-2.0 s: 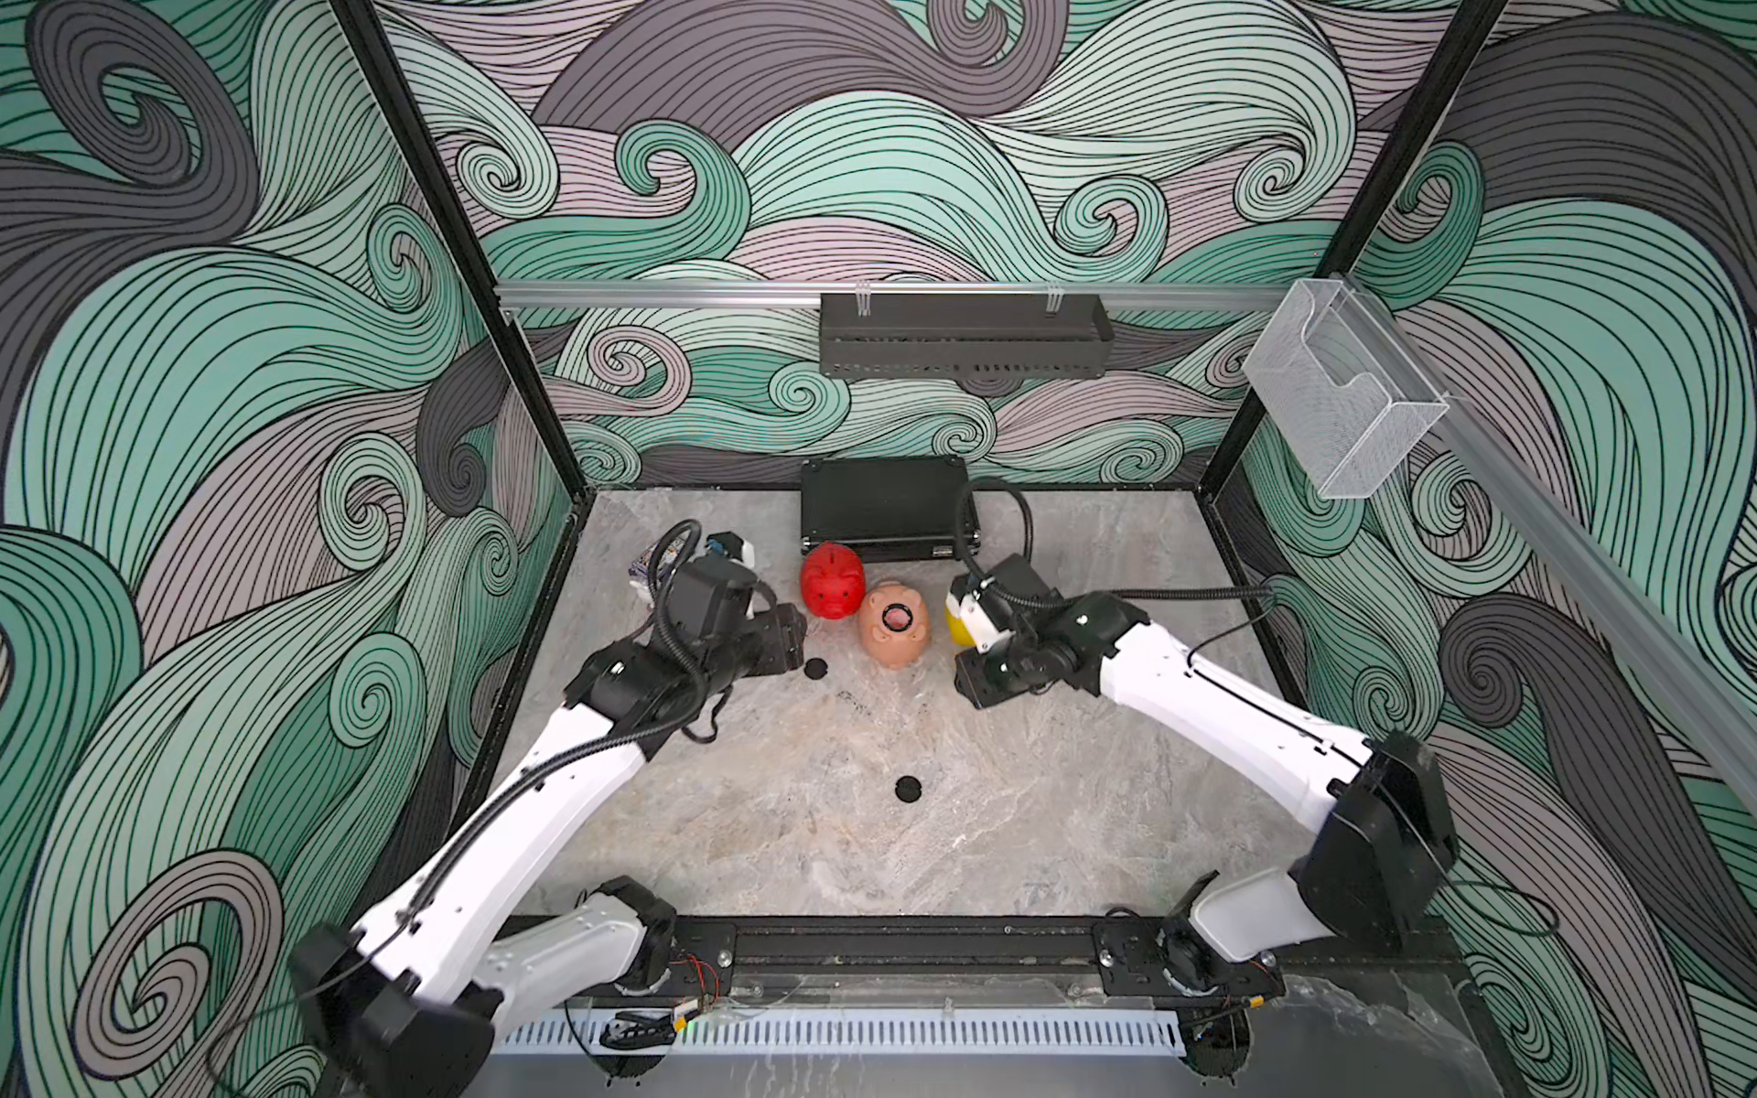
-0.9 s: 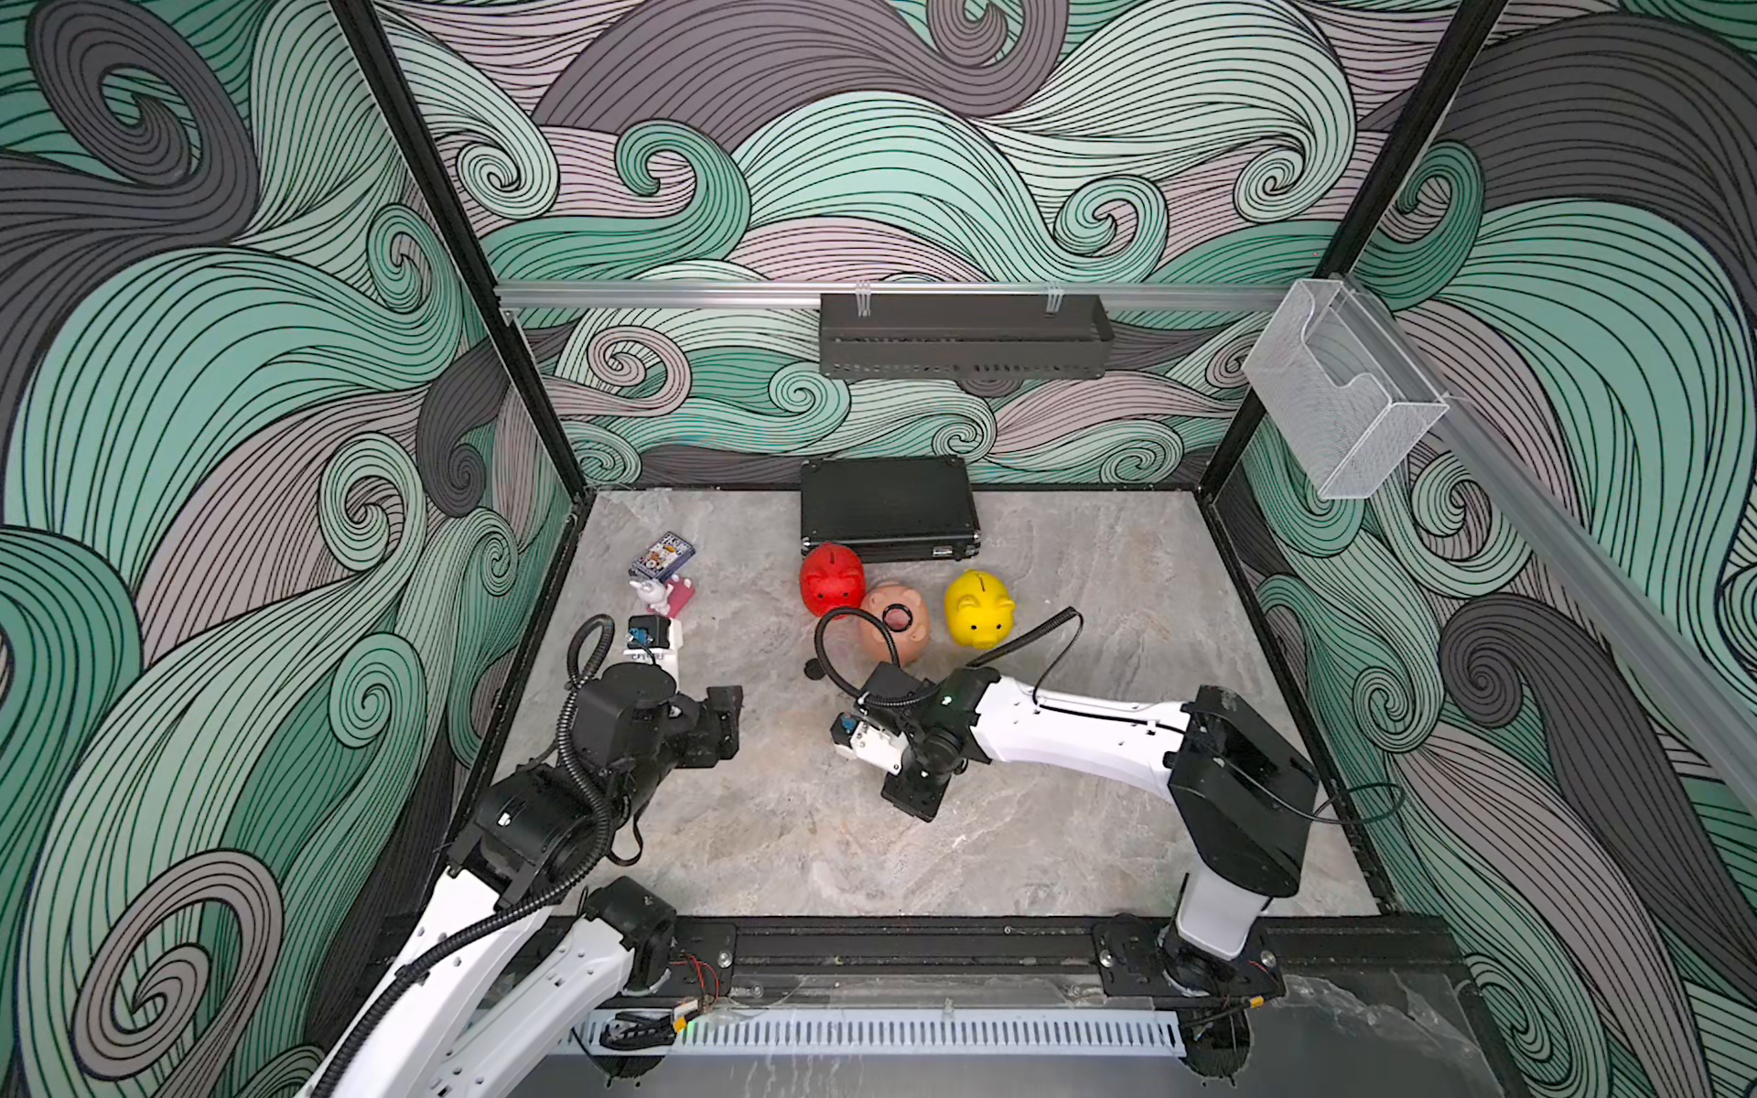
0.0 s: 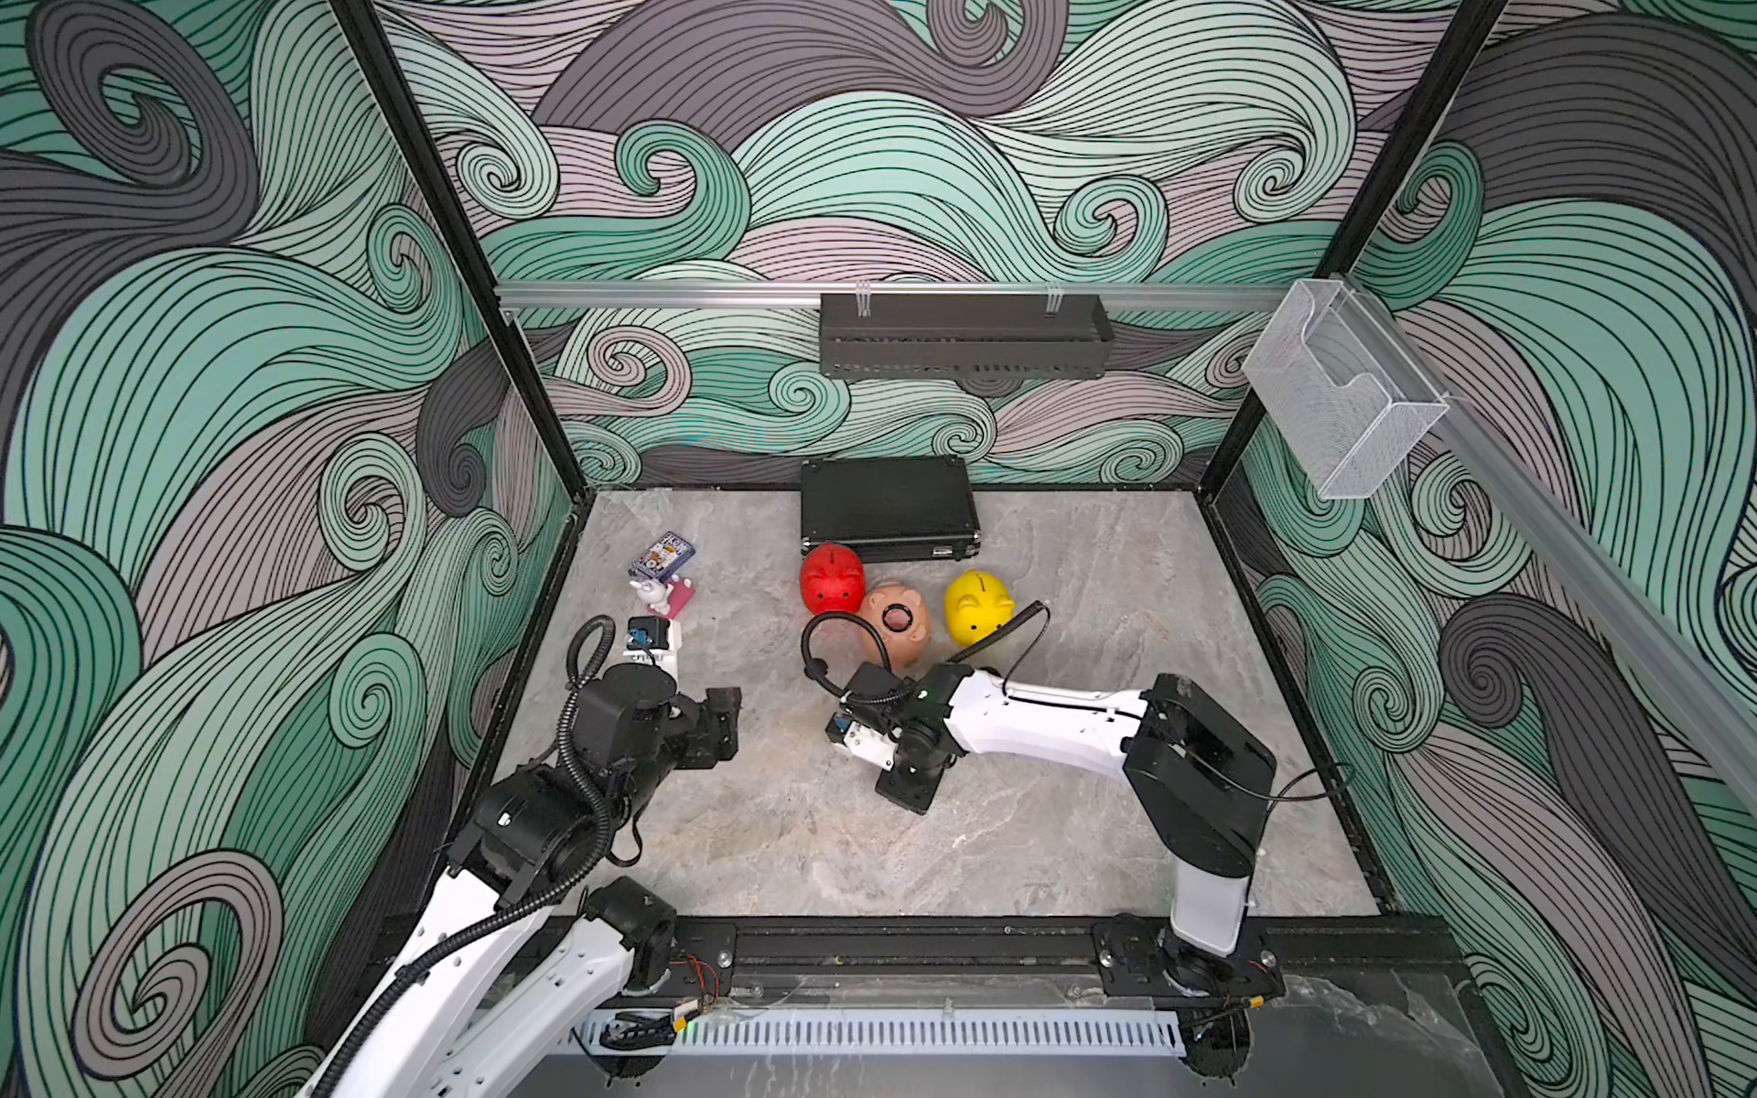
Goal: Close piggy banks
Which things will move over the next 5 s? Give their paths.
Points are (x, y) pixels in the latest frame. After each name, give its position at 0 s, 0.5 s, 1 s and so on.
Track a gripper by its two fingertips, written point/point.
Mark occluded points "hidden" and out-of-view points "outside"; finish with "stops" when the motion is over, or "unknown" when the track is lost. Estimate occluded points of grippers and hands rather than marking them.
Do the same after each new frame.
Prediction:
robot's left gripper: (672, 696)/(738, 693) (672, 696)/(738, 693) (672, 696)/(738, 693) (672, 696)/(738, 693) (671, 696)/(738, 693) (666, 695)/(733, 691) (734, 696)/(792, 689) (798, 669)/(846, 661) (815, 660)/(858, 651) stops
robot's right gripper: (902, 798)/(908, 785) (907, 798)/(912, 786) (906, 797)/(911, 785) (909, 791)/(915, 780) (911, 790)/(914, 784) (916, 774)/(917, 772) (934, 655)/(935, 654) (899, 602)/(899, 600) (893, 611)/(893, 610) stops

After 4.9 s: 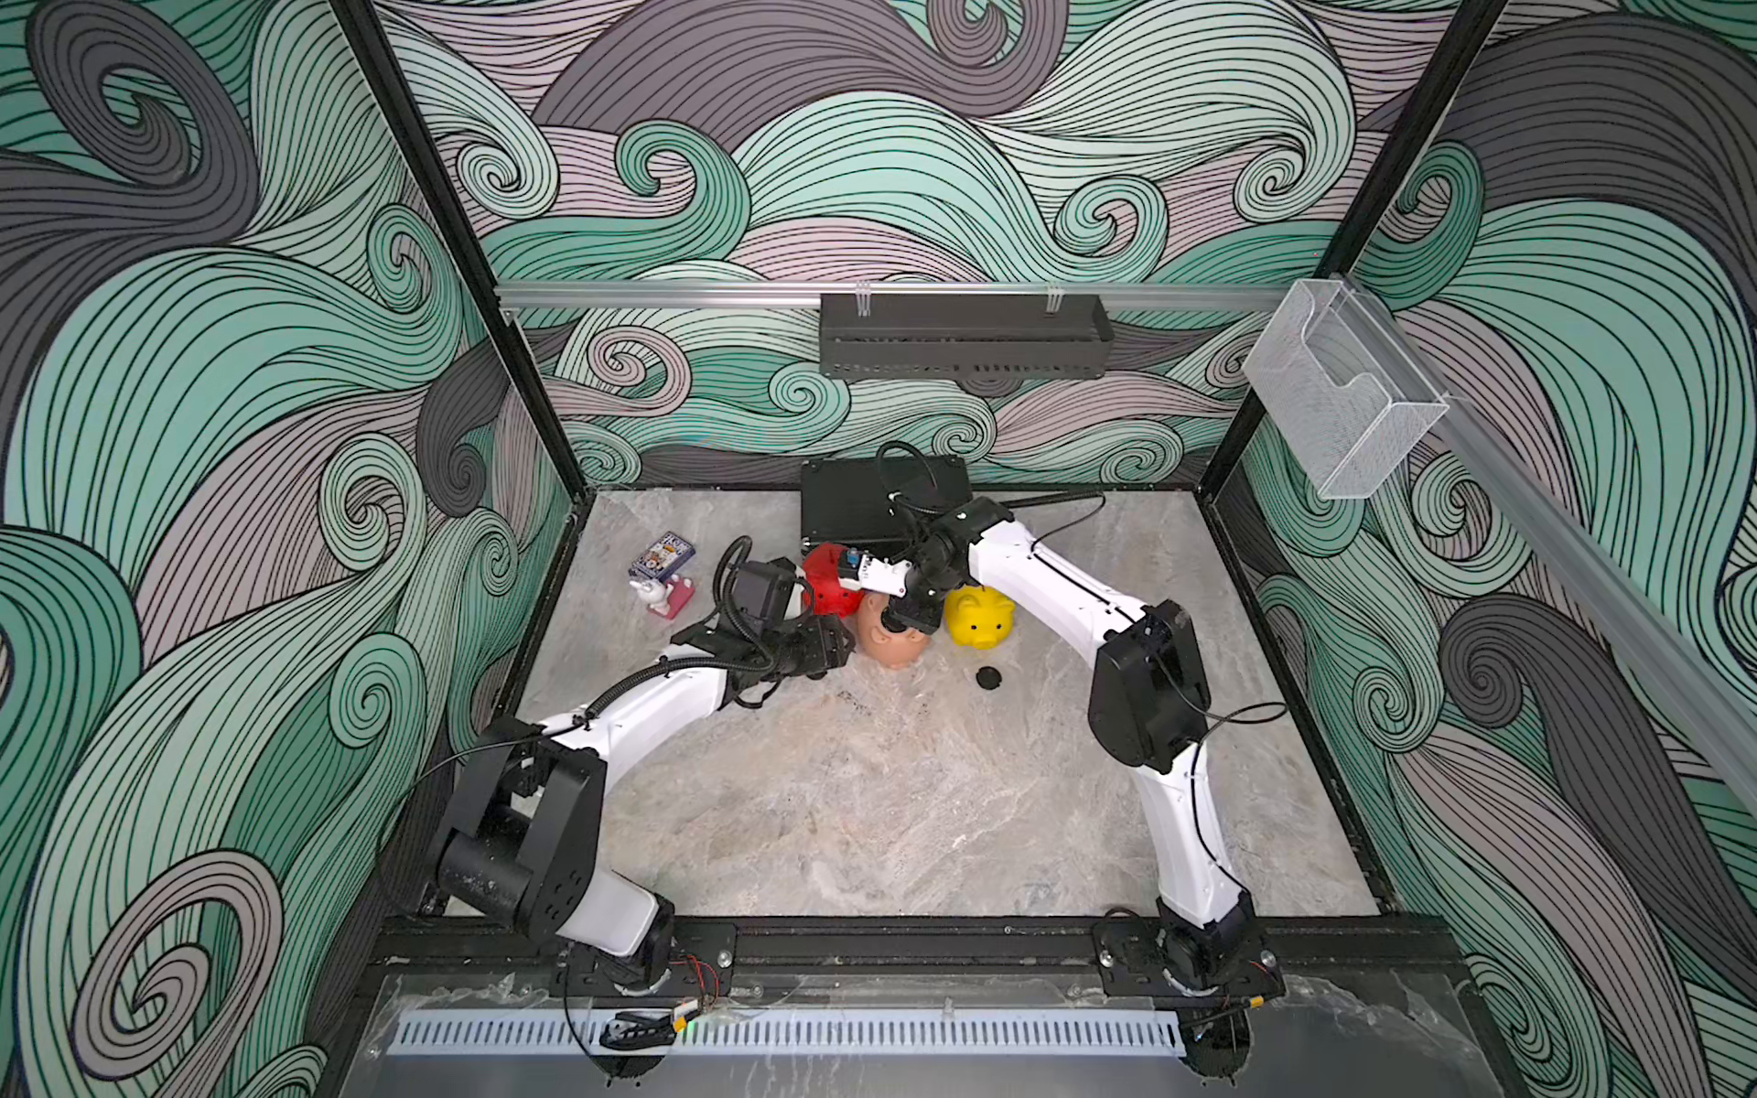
robot's left gripper: (808, 652)/(851, 640) (812, 653)/(855, 642) (826, 655)/(867, 643) (830, 650)/(870, 638) (834, 648)/(872, 636) (835, 639)/(871, 626) (835, 630)/(870, 617) (836, 629)/(871, 614) (841, 623)/(875, 608) stops

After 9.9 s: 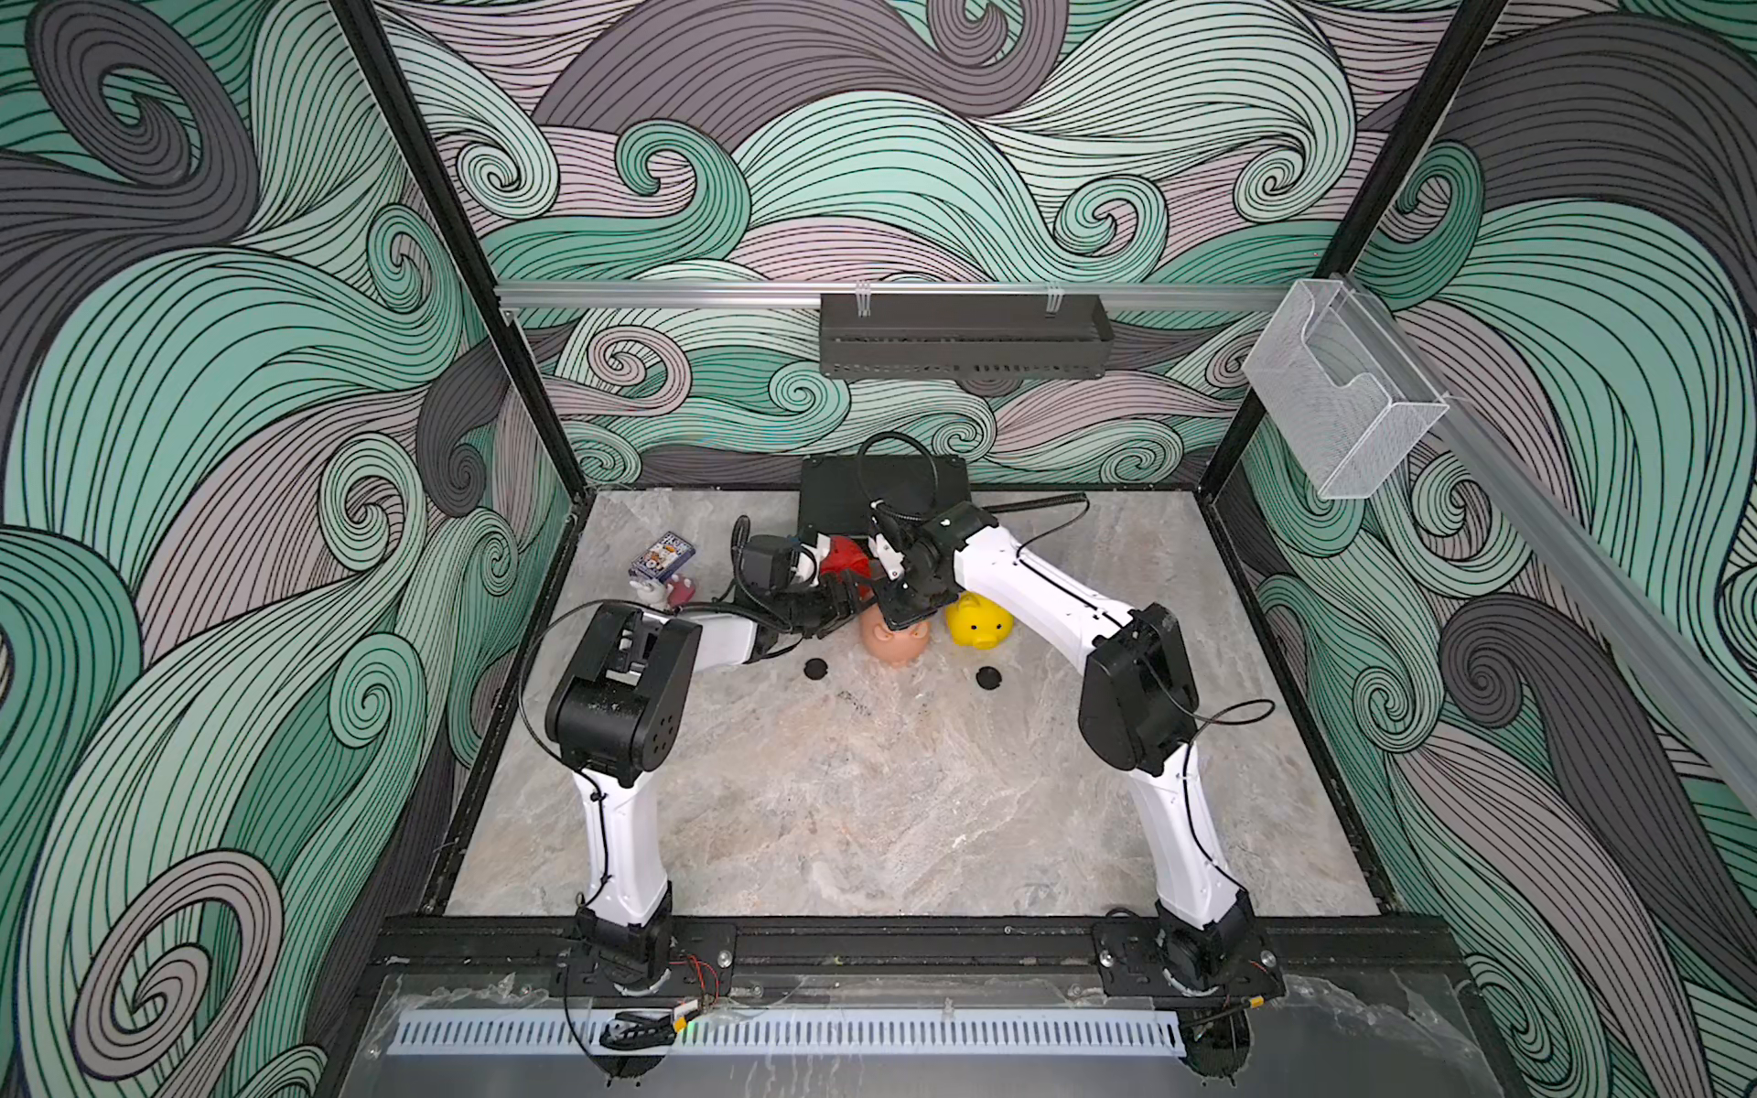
robot's right gripper: (900, 615)/(901, 615) (900, 615)/(902, 615) (901, 615)/(902, 615) (900, 615)/(902, 615) (900, 615)/(902, 615) (901, 616)/(902, 615) (901, 616)/(903, 615) (903, 616)/(908, 615) (905, 611)/(912, 610) (903, 609)/(925, 601) (919, 664)/(944, 645)

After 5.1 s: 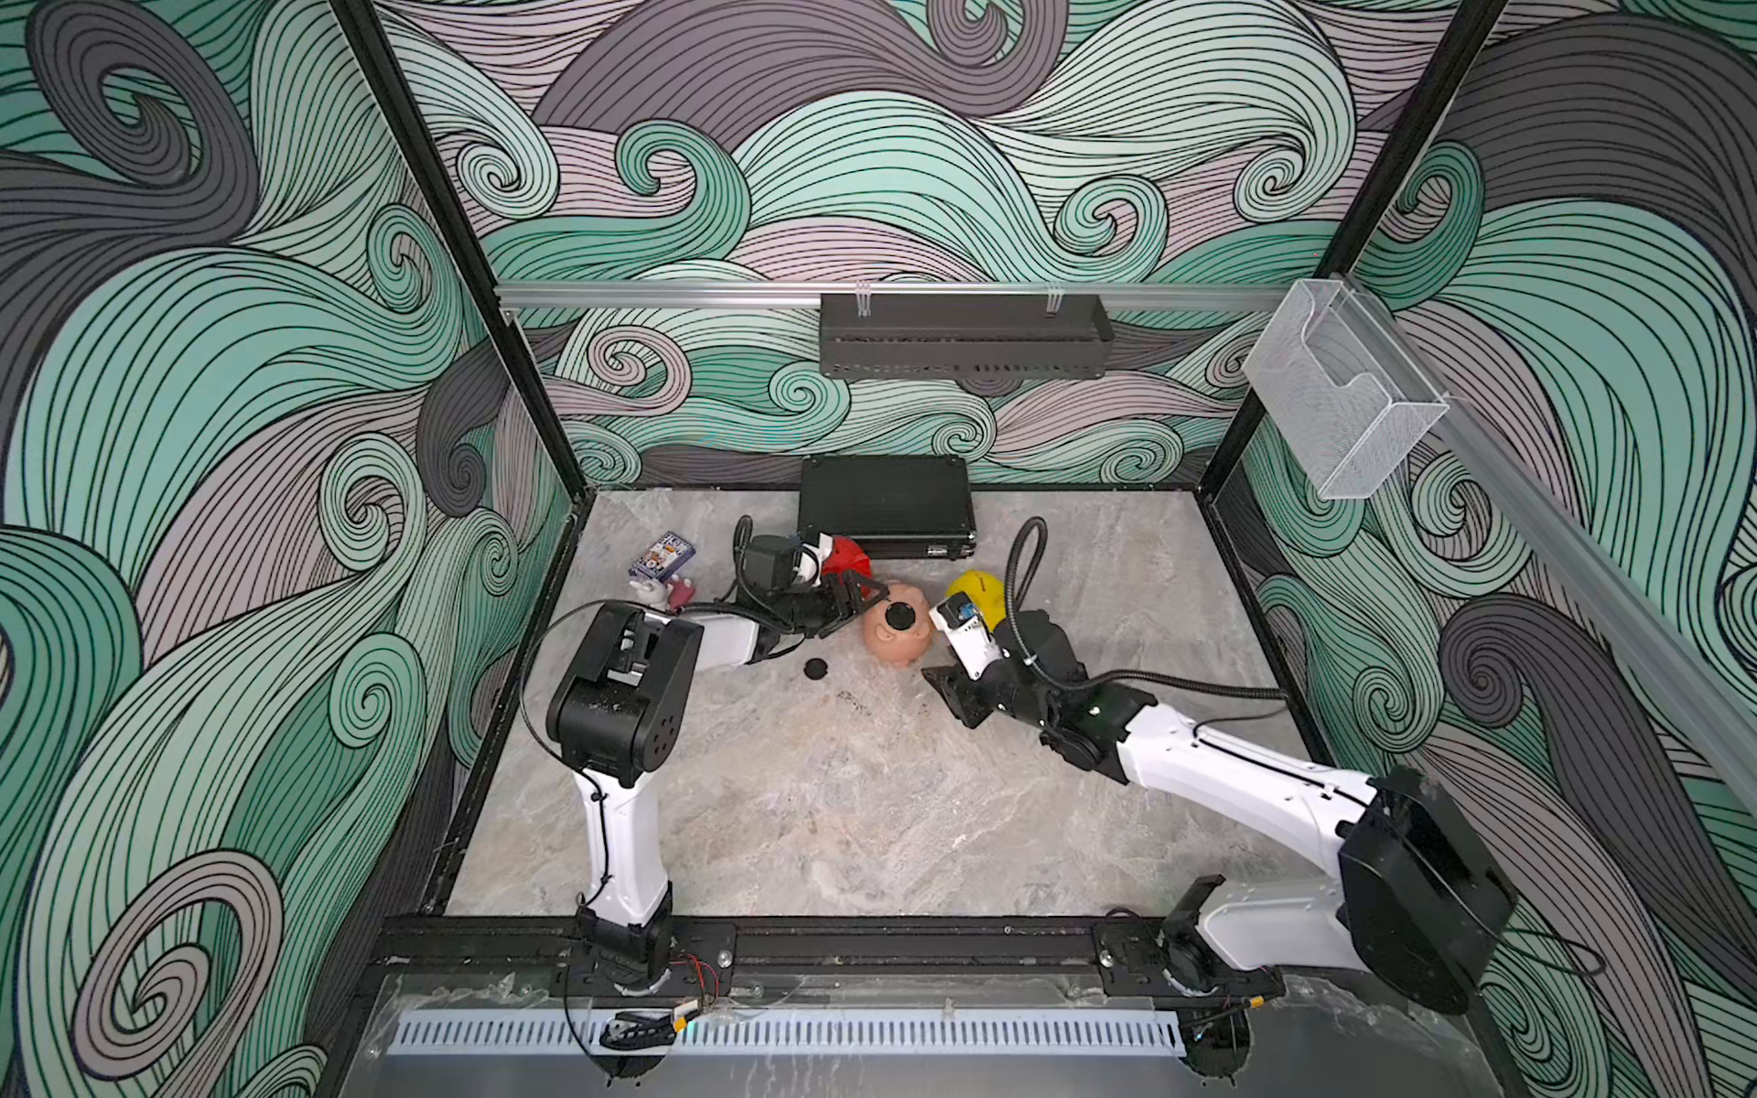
red piggy bank: (837, 574) (837, 574) (837, 574) (837, 574) (837, 574) (837, 574) (837, 574) (836, 575) (833, 578) (829, 582) (824, 612)
robot's left gripper: (860, 608)/(884, 592) (859, 608)/(884, 592) (853, 610)/(883, 593) (822, 611)/(864, 596) (712, 639)/(773, 631) (663, 675)/(729, 659) (703, 616)/(772, 596) (785, 547)/(844, 534) (795, 541)/(852, 533) (801, 552)/(850, 549) (790, 580)/(840, 577)
robot's right gripper: (924, 674)/(949, 653) (961, 717)/(989, 693) (958, 711)/(986, 688) (959, 710)/(987, 686) (973, 699)/(1004, 677) (1000, 686)/(1041, 664) (994, 665)/(1037, 644) (999, 684)/(1041, 663) (998, 695)/(1039, 673) stops

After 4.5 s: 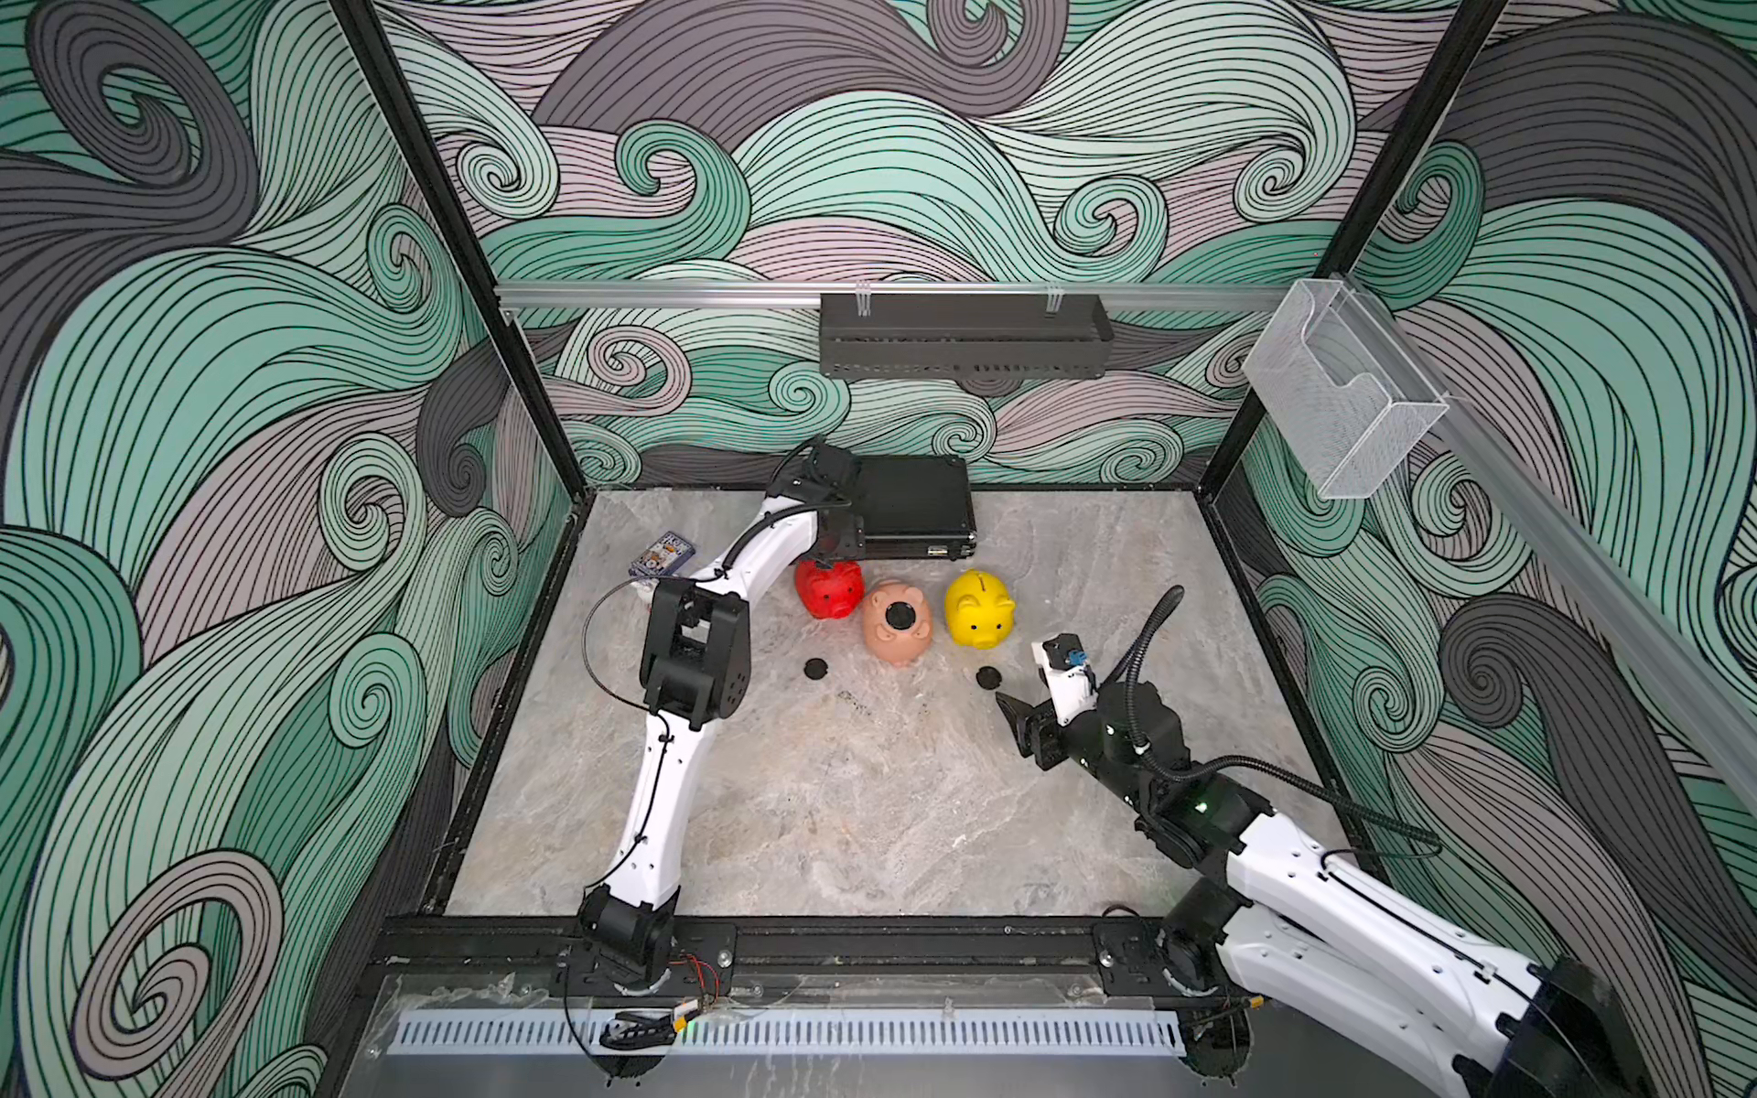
red piggy bank: (829, 582) (824, 612) (819, 643) (817, 673) (818, 685) stops
black round plug: (815, 667) (819, 680) (823, 693) (826, 708) (826, 722) stops
robot's left gripper: (801, 552)/(850, 549) (790, 580)/(840, 577) (788, 610)/(836, 606) (802, 634)/(847, 633) (806, 645)/(850, 647) (806, 642)/(855, 646) (790, 625)/(843, 621) (773, 684)/(819, 673) (781, 681)/(821, 672) stops

